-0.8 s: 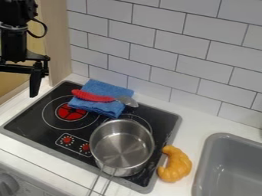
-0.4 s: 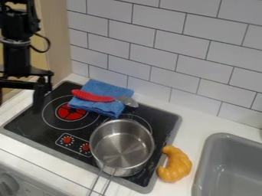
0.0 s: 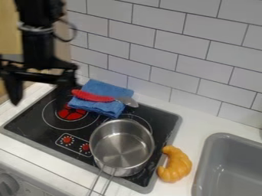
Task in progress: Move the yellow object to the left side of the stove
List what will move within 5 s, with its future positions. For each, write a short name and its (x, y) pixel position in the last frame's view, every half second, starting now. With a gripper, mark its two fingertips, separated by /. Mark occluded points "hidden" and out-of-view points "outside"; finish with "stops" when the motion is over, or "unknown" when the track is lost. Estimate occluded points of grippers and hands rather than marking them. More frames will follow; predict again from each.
yellow croissant: (175, 164) (175, 164) (175, 164) (175, 164) (175, 164) (175, 161) (173, 162) (164, 131) (98, 111) (45, 107) (39, 106)
steel saucepan: (121, 149) (121, 149) (121, 149) (121, 149) (116, 148) (114, 148) stops
black robot gripper: (16, 104)/(60, 110) (99, 130)/(135, 152) (158, 147)/(185, 181) (161, 152)/(182, 183) (155, 156)/(170, 185) (159, 157)/(170, 181) (159, 162)/(168, 183) (151, 131)/(161, 152) (87, 116)/(101, 126) (32, 115)/(49, 120) (25, 114)/(42, 120)

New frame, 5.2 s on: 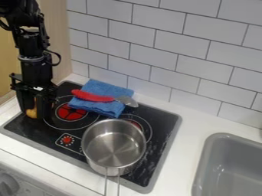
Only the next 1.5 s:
black robot gripper: (25, 113)/(42, 119) (22, 108)/(48, 116) (28, 77)/(58, 89) (36, 77)/(75, 86)

